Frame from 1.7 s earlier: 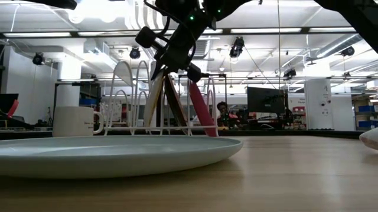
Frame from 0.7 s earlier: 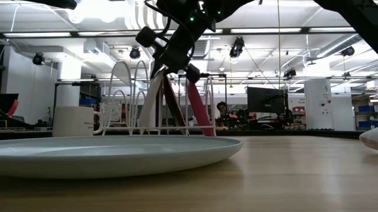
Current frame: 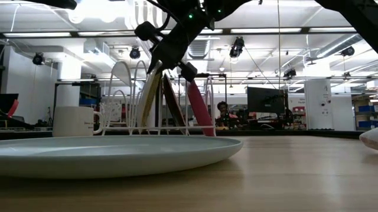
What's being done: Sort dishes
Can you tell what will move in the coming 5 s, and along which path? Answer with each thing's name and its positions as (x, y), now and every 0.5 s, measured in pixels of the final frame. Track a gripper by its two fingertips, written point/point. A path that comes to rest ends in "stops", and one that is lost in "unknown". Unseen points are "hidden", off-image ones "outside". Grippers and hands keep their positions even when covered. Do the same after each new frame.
robot's left gripper: (77, 8)/(77, 8) (77, 8)/(77, 8) (77, 8)/(77, 8) (77, 8)/(77, 8) (77, 7)/(77, 7) (83, 10)/(83, 10) outside (43, 18)/(43, 18) (31, 84)/(31, 84) (30, 100)/(30, 100) (27, 136)/(27, 136)
robot's right gripper: (150, 74)/(148, 72) (151, 72)/(146, 68) (151, 71)/(144, 64) (152, 56)/(148, 51) (181, 45)/(181, 42) (214, 36)/(214, 36) (237, 61)/(237, 61) (225, 84)/(226, 86) (229, 112)/(233, 117) (222, 129)/(229, 139) (209, 135)/(217, 149)

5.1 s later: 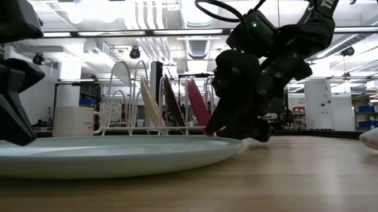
large pale green plate: (109, 155) (114, 146) (121, 140) (138, 147) (173, 114) (175, 63) (154, 1) (151, 11) (150, 27) (149, 43) (148, 55)
robot's left gripper: (29, 142)/(29, 142) (47, 157)/(47, 157) (66, 149)/(66, 149) (76, 135)/(76, 135) (58, 78)/(58, 78) outside outside outside outside outside outside
robot's right gripper: (208, 135)/(215, 149) (204, 130)/(211, 146) (195, 118)/(200, 132) (201, 132)/(201, 132) (210, 94)/(210, 94) (219, 11)/(219, 11) outside outside outside (149, 15)/(149, 15) (149, 26)/(149, 26)

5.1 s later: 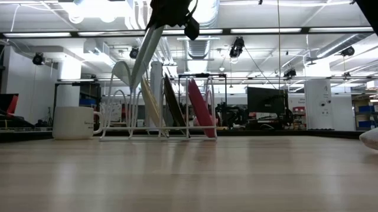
large pale green plate: (147, 58) (145, 65) (138, 81) (135, 95) stops
robot's right gripper: (149, 30)/(149, 30) (148, 37)/(148, 37) (142, 45)/(142, 45) (136, 69)/(136, 69) (137, 71)/(135, 69) (133, 62)/(127, 57) (145, 40)/(143, 37) (170, 21)/(170, 21) (161, 57)/(161, 57) (159, 59)/(159, 59) (153, 62)/(153, 62)

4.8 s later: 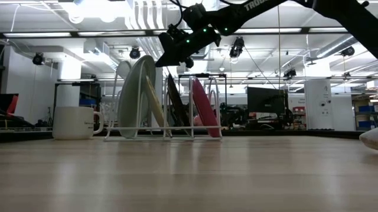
robot's left gripper: outside outside outside outside outside outside outside outside (127, 1)/(127, 1) (155, 8)/(155, 8) (156, 30)/(159, 30)
robot's right gripper: (155, 65)/(155, 65) (151, 57)/(151, 57) (161, 62)/(161, 62) (154, 65)/(154, 65) (148, 54)/(148, 54) (161, 40)/(161, 40) (188, 33)/(188, 33) (209, 44)/(209, 44) (225, 67)/(225, 67) (233, 79)/(233, 79) (240, 90)/(240, 90)

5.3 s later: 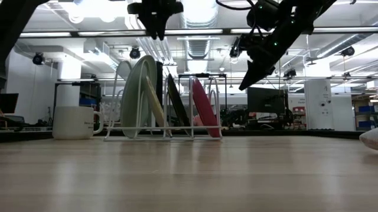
large pale green plate: (138, 97) (138, 97) (138, 97) (137, 95) (136, 92) (136, 88) (136, 85) (136, 85) (136, 85) (136, 91) (135, 95)
robot's left gripper: (156, 40)/(162, 41) (154, 41)/(160, 42) (149, 54)/(155, 56) (146, 59)/(150, 61) (149, 56)/(151, 57) (151, 50)/(153, 51) (150, 49)/(151, 50) (149, 50)/(151, 50) (149, 50)/(151, 50) (148, 49)/(150, 49) (146, 45)/(148, 46)
robot's right gripper: (240, 90)/(240, 90) (244, 93)/(244, 93) stops

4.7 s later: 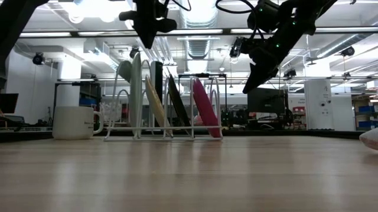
robot's left gripper: (148, 48)/(150, 49) (146, 44)/(148, 45) (146, 44)/(148, 45) (147, 46)/(148, 46) (145, 52)/(146, 52) (143, 55)/(144, 55) (143, 55)/(144, 55) (141, 59)/(142, 59) (140, 59)/(141, 59) (142, 57)/(143, 58) (150, 44)/(152, 44)

